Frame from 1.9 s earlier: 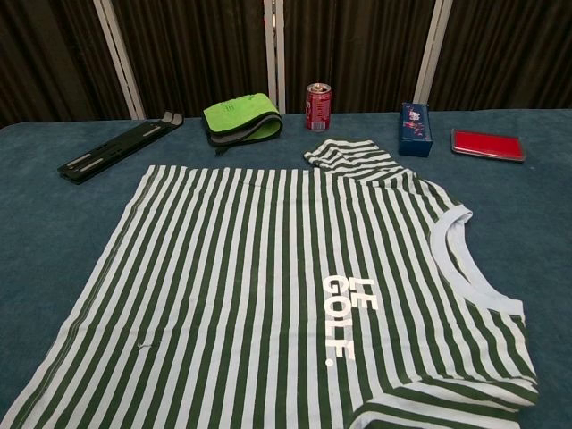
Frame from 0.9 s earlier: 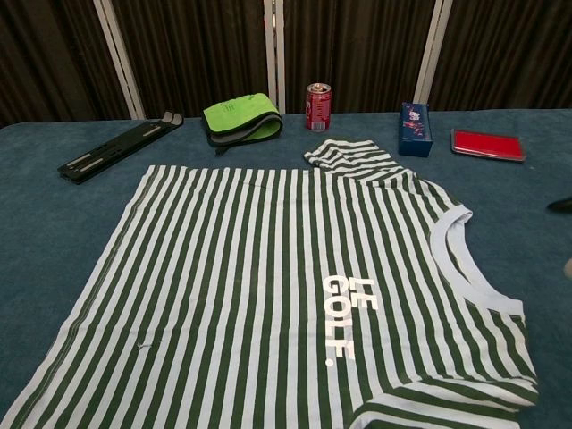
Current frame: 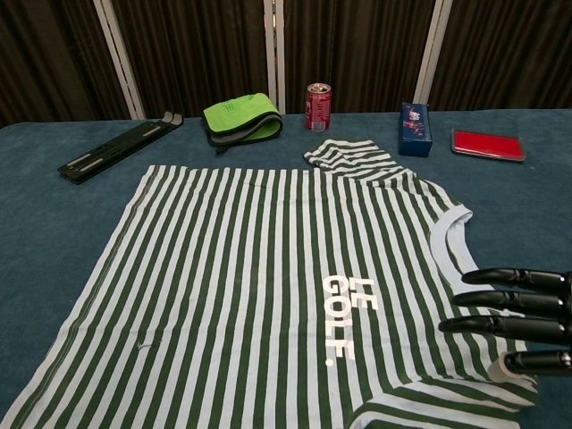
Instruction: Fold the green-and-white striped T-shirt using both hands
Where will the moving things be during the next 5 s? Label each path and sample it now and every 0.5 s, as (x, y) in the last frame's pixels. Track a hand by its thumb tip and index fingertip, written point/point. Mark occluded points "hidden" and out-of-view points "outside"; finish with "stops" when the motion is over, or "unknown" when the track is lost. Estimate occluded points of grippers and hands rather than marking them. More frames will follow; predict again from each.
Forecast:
left robot hand: outside outside outside outside outside outside (0, 398)/(21, 343) (0, 424)/(25, 393) (0, 427)/(33, 421) (0, 427)/(46, 416) (11, 427)/(44, 417)
right robot hand: (570, 418)/(492, 375) (544, 412)/(466, 377) (522, 408)/(448, 374) (507, 403)/(444, 378) (499, 400)/(457, 380) (492, 394)/(463, 377) (490, 385)/(462, 368) (493, 389)/(465, 372) (493, 390)/(465, 373) (493, 390)/(465, 373) (490, 386)/(464, 368)

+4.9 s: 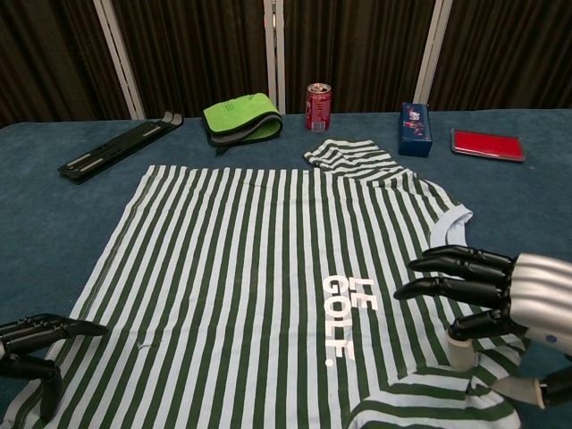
green-and-white striped T-shirt: (282, 301) (282, 301) (281, 303) (281, 319) (281, 332) (281, 335) (285, 310) (282, 285) (276, 271) (271, 262) (271, 258)
left robot hand: (9, 427)/(46, 420) (18, 417)/(39, 406) (11, 424)/(27, 405) (4, 427)/(11, 419) (0, 427)/(0, 427) (0, 427)/(0, 421) (16, 310)/(28, 301) (63, 234)/(75, 225) (89, 211)/(97, 203) (103, 204)/(109, 196) (109, 206)/(116, 198)
right robot hand: (491, 386)/(464, 368) (490, 385)/(463, 367) (496, 387)/(468, 369) (526, 412)/(492, 405) (549, 427)/(510, 427) (548, 427)/(511, 427) (493, 322)/(467, 312) (445, 245)/(428, 235) (419, 220)/(407, 211) (405, 207)/(396, 199) (403, 204)/(394, 196)

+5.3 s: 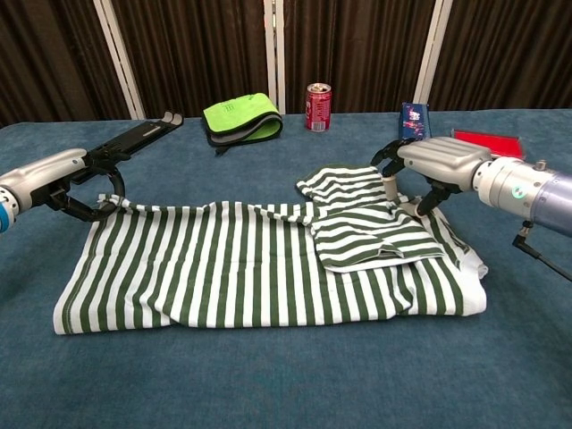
left robot hand: (113, 209)/(119, 201) (113, 213)/(133, 175) (103, 190)/(113, 128) (86, 177)/(104, 105) (83, 169)/(96, 96) (71, 153)/(84, 84) outside outside outside outside outside
right robot hand: (401, 206)/(392, 198) (399, 211)/(391, 206) (400, 206)/(391, 199) (405, 201)/(394, 193) (408, 201)/(373, 149) (417, 188)/(376, 118) (429, 167)/(383, 102) (406, 169)/(367, 130) (360, 178)/(341, 156) (338, 181)/(328, 167) (343, 183)/(336, 171)

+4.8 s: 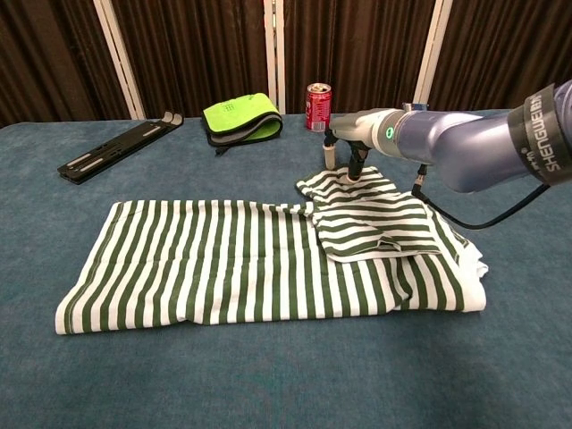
right robot hand: (341, 181)/(331, 169) (348, 186)/(344, 173) (346, 182)/(346, 170) (347, 182)/(347, 168) (350, 188)/(350, 174) (373, 202)/(366, 189) (376, 228)/(334, 183) (394, 253)/(325, 203) (413, 273)/(332, 228) (474, 242)/(390, 184) (517, 216)/(432, 147)

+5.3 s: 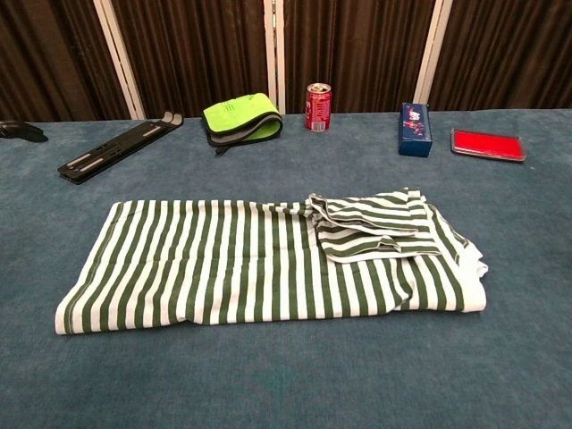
green-and-white striped T-shirt: (268, 260) (268, 260) (268, 260) (268, 260) (269, 260) (270, 259) (271, 259) (245, 262) (197, 266) (133, 269) (96, 270)
left robot hand: (0, 228)/(47, 139) (35, 262)/(76, 218) (61, 278)/(97, 249) (74, 281)/(109, 259) (85, 280)/(120, 265) (91, 277)/(120, 268) (95, 272)/(120, 265) (59, 268)/(85, 260) (16, 270)/(31, 262) (0, 275)/(4, 265) (0, 262)/(0, 252)

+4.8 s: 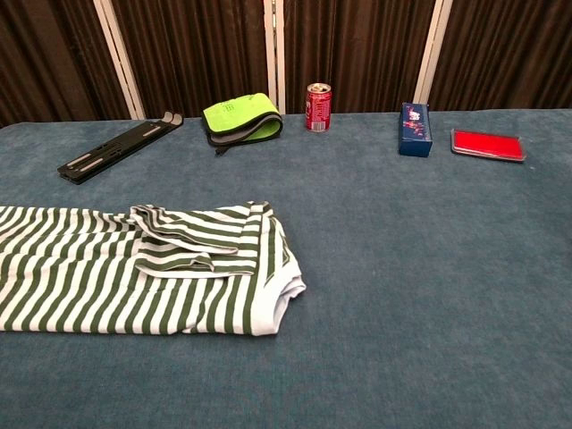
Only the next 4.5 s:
green-and-white striped T-shirt: (93, 271) (100, 269) (125, 258) (148, 259) (163, 267) (170, 268) stops
left robot hand: (0, 277)/(0, 267) (0, 240)/(0, 229) (13, 198)/(50, 189) (84, 205)/(125, 188) (162, 245)/(200, 229) (208, 270)/(236, 255) (219, 265)/(250, 224) (206, 226)/(242, 113) (126, 210)/(159, 91) (53, 218)/(84, 101)

